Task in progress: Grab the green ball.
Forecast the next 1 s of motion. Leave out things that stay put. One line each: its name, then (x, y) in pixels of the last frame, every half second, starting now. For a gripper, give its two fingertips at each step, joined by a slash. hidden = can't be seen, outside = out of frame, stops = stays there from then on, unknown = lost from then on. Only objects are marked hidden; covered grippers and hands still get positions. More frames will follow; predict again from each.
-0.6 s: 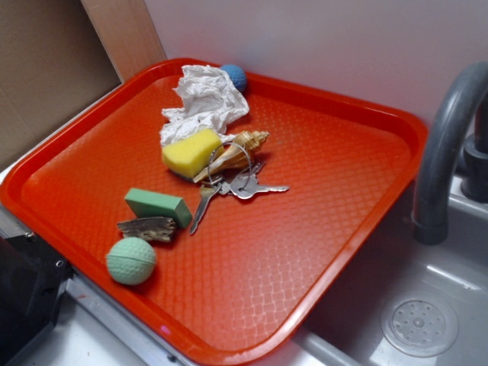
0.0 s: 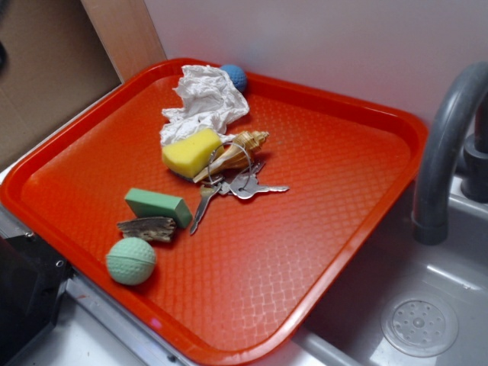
green dimpled ball: (131, 261) (137, 259) (165, 252)
green rectangular block: (158, 208) (162, 203) (180, 180)
piece of wood bark: (148, 230) (154, 226) (185, 210)
black robot gripper: outside (118, 209)/(82, 200) (211, 268)/(143, 247)

